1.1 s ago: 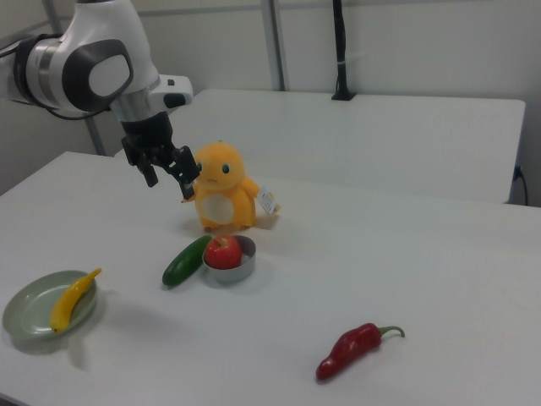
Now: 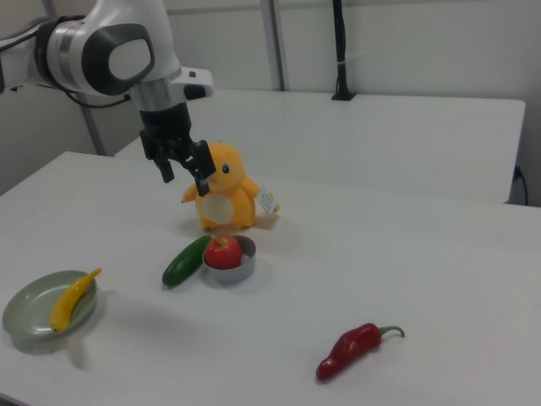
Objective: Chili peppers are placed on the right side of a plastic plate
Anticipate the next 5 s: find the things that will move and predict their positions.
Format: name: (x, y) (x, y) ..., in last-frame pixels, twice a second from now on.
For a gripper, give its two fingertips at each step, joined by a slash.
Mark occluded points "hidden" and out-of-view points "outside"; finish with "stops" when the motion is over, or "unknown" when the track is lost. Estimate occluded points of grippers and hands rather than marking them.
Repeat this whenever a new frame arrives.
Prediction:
red chili pepper: (352, 348) (352, 348) (352, 348) (352, 348) (352, 348) (349, 344) (346, 337) (324, 327) (247, 308) (171, 289) (118, 287)
gripper: (205, 194)/(173, 182) (248, 211)/(217, 197) (327, 266)/(298, 243) (368, 306)/(338, 280) (371, 341)/(340, 317) (376, 358)/(346, 335) (370, 356)/(355, 346) (341, 320)/(326, 311) (257, 275)/(243, 270) (168, 261)/(154, 258) (131, 292)/(116, 290)

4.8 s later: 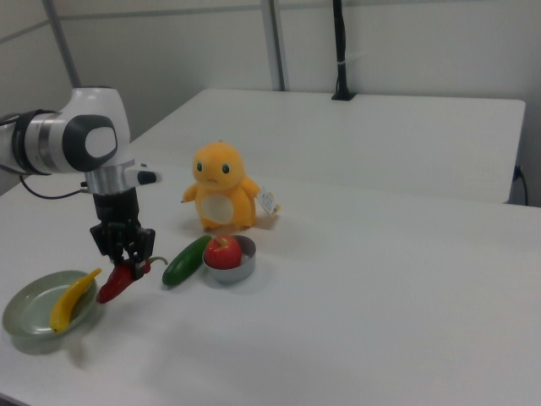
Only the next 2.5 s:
red chili pepper: (124, 277) (109, 303) (102, 309) (103, 312) (106, 316) (108, 319)
gripper: (140, 278)/(125, 276) (123, 305)/(108, 303) (113, 314)/(97, 312) (121, 307)/(95, 305) (137, 267)/(107, 260) (186, 201)/(160, 190)

